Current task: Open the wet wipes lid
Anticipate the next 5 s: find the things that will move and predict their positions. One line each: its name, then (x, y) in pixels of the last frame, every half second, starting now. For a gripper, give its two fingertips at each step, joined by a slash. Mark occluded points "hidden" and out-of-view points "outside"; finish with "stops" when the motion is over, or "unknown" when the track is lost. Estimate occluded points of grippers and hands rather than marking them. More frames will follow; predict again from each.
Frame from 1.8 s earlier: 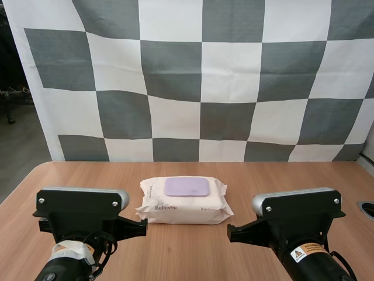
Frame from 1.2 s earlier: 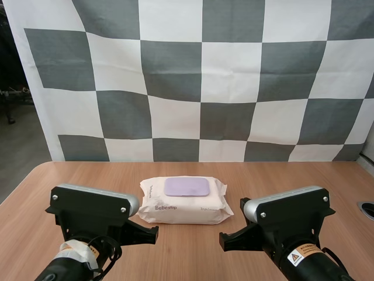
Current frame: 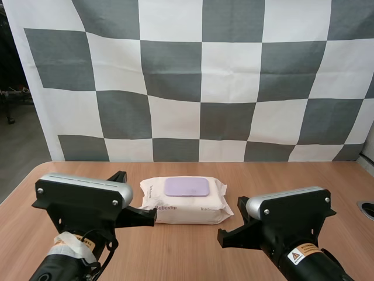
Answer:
robot's left gripper: (123, 178)/(123, 178) (99, 126)/(99, 126) (60, 28)/(60, 28) (88, 65)/(88, 65) (71, 164)/(71, 164) (106, 164)/(106, 164) (113, 168)/(113, 168) (108, 177)/(127, 191) (103, 179)/(124, 196) (126, 194)/(145, 212) (144, 193)/(162, 209)
robot's right gripper: (244, 203)/(244, 203) (272, 153)/(272, 153) (330, 21)/(330, 21) (295, 61)/(295, 61) (277, 155)/(277, 155) (253, 158)/(253, 158) (251, 149)/(251, 149) (245, 154)/(252, 141) (240, 163)/(249, 148) (227, 169)/(236, 152) (225, 170)/(234, 153)

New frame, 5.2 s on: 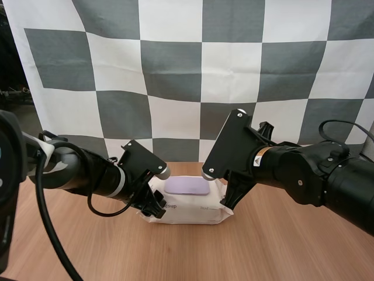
wet wipes pack with purple lid: (184, 200) (182, 199) (182, 199) (183, 198) (186, 196) (194, 195) (198, 196) stops
robot's left gripper: (147, 189)/(164, 205) (157, 189)/(159, 191) (142, 187)/(158, 204) (143, 198)/(157, 214) (157, 202)/(158, 203) (175, 205)/(176, 205) (177, 203)/(177, 204) (176, 206)/(177, 207) stops
robot's right gripper: (225, 170)/(234, 153) (227, 171)/(235, 154) (230, 176)/(237, 159) (231, 178)/(238, 161) (231, 178)/(238, 160) (233, 189)/(235, 171) (221, 187)/(222, 169) (203, 190)/(204, 172) (206, 189)/(207, 172) (207, 186)/(209, 170) (207, 178)/(207, 175)

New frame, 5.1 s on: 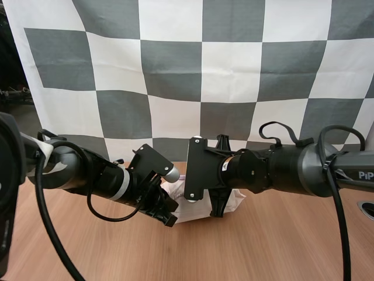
robot's left gripper: (175, 207)/(176, 207) (175, 208)/(175, 208) (173, 212)/(174, 213) (173, 209)/(173, 210) (175, 212)/(175, 212) stops
robot's right gripper: (206, 176)/(207, 174) (205, 169)/(205, 166) (202, 147)/(202, 146) (214, 151)/(214, 150) (218, 189)/(220, 178) (209, 182)/(212, 172) (207, 186)/(209, 175) (206, 185)/(208, 175) (206, 176)/(206, 174) (202, 156)/(202, 156) (214, 163)/(214, 163)

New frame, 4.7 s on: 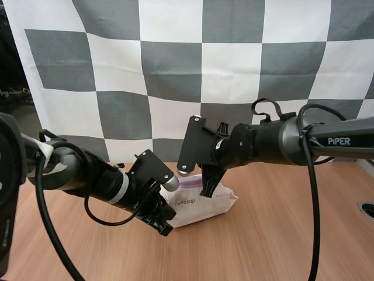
wet wipes pack with purple lid: (194, 200) (194, 200) (194, 200) (194, 200) (193, 200) (192, 201) (190, 202) (187, 201) (184, 200) stops
robot's left gripper: (174, 213)/(174, 214) (173, 214)/(174, 215) (174, 214)/(174, 215) (174, 215)/(175, 215) (174, 216)/(174, 217) (172, 216)/(172, 216) (168, 218)/(169, 219) (162, 211)/(164, 213) (138, 170)/(149, 180) (108, 113)/(108, 113) (50, 139)/(50, 139)
robot's right gripper: (202, 162)/(202, 162) (215, 181)/(215, 181) (204, 181)/(205, 181) (203, 176)/(203, 176) (202, 166)/(202, 166) (195, 156)/(195, 156) (192, 161)/(192, 161) (194, 157)/(194, 157) (224, 121)/(225, 121) (247, 79)/(247, 79) (270, 103)/(270, 103)

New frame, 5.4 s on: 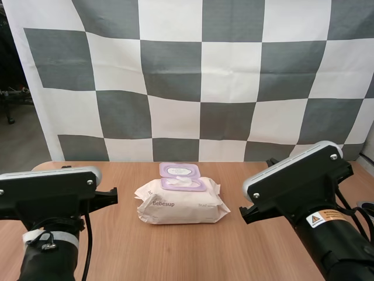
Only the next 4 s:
robot's left gripper: (65, 173)/(65, 173) (86, 169)/(86, 169) (84, 169)/(84, 169) (135, 190)/(135, 190) (126, 197)/(126, 197) (111, 201)/(111, 201) stops
robot's right gripper: (274, 162)/(274, 162) (273, 186)/(273, 186) (278, 182)/(278, 182) (267, 191)/(267, 191) (274, 192)/(274, 192) (277, 197)/(277, 197) (280, 196)/(280, 196) (279, 203)/(279, 203) (277, 200)/(277, 200)

